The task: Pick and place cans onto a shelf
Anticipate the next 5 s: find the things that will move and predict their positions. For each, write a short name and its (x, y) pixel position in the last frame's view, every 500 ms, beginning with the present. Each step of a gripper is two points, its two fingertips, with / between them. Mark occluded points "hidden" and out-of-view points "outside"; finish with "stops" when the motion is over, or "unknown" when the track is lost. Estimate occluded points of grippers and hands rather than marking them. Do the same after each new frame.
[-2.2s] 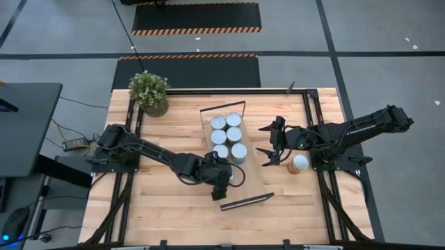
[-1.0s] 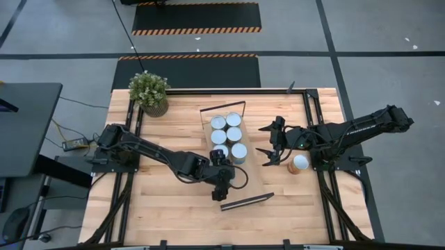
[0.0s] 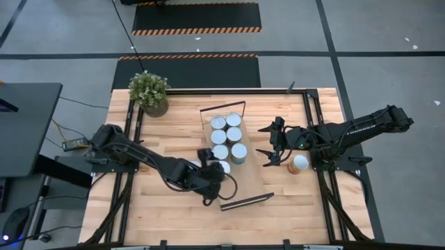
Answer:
orange can with silver lid: (195, 171) (195, 171) (195, 171) (195, 171) (195, 170) (200, 167) (226, 160) (249, 171) (247, 172) (244, 170) (243, 168)
robot's left gripper: (219, 159)/(222, 179) (187, 167)/(193, 185) (179, 168)/(187, 183) (192, 162)/(199, 177) (195, 162)/(200, 176) (196, 162)/(201, 177) (227, 152)/(230, 169) (252, 162)/(252, 179) (249, 168)/(249, 186) (249, 159)/(248, 179) (243, 155)/(243, 175)

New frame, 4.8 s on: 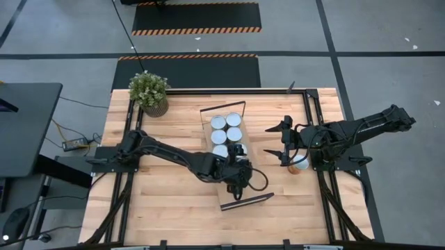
orange can with silver lid: (298, 164) (298, 164) (298, 164) (298, 164) (298, 164) (298, 165) (278, 171) (265, 179) (259, 185) (254, 187) (253, 187)
robot's left gripper: (246, 156)/(246, 176) (233, 150)/(234, 171) (231, 156)/(232, 177) (229, 156)/(229, 176) (228, 153)/(226, 174) (221, 150)/(221, 171) (213, 141)/(215, 164) stops
robot's right gripper: (263, 150)/(265, 131) (265, 158)/(265, 140) (278, 163)/(282, 147) (290, 168)/(295, 152) (294, 170)/(301, 156) (294, 174)/(300, 161) (280, 175)/(282, 160) (267, 186)/(265, 170) (263, 191)/(259, 175) (260, 194)/(254, 178) (262, 193)/(252, 179)

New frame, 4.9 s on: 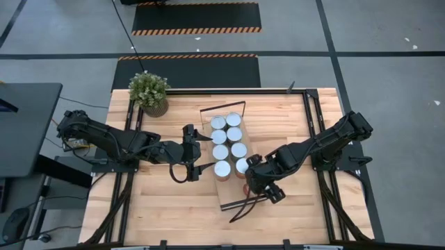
robot's left gripper: (213, 140)/(215, 162) (213, 139)/(215, 162) (212, 139)/(216, 162) (212, 139)/(216, 161) (212, 138)/(216, 160) (212, 138)/(216, 160) (212, 138)/(216, 160) (212, 138)/(216, 160) (212, 138)/(216, 160) (213, 139)/(216, 162) (215, 151)/(217, 172)
robot's right gripper: (262, 194)/(253, 179) (265, 192)/(251, 182) (264, 189)/(249, 183) (264, 191)/(249, 188) (263, 193)/(247, 187) (256, 190)/(241, 183) (257, 191)/(241, 183) (256, 192)/(241, 181) (256, 191)/(241, 180) (256, 189)/(241, 176) (268, 189)/(255, 171)

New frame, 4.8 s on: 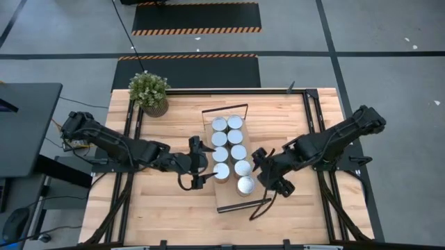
robot's left gripper: (216, 151)/(218, 173) (208, 156)/(210, 176) (208, 159)/(210, 177) (211, 155)/(215, 173) (216, 155)/(219, 173) (211, 151)/(213, 170) (193, 133)/(197, 150) (174, 120)/(180, 136) (166, 119)/(171, 137) (166, 123)/(168, 141) (169, 127)/(170, 141)
robot's right gripper: (266, 190)/(253, 173) (268, 177)/(260, 157) (270, 175)/(263, 154) (277, 171)/(270, 150) (281, 172)/(273, 150) (283, 168)/(275, 147) (285, 158)/(280, 138) (285, 153)/(282, 132) (284, 150)/(282, 129) (279, 143)/(280, 124) (281, 142)/(281, 124)

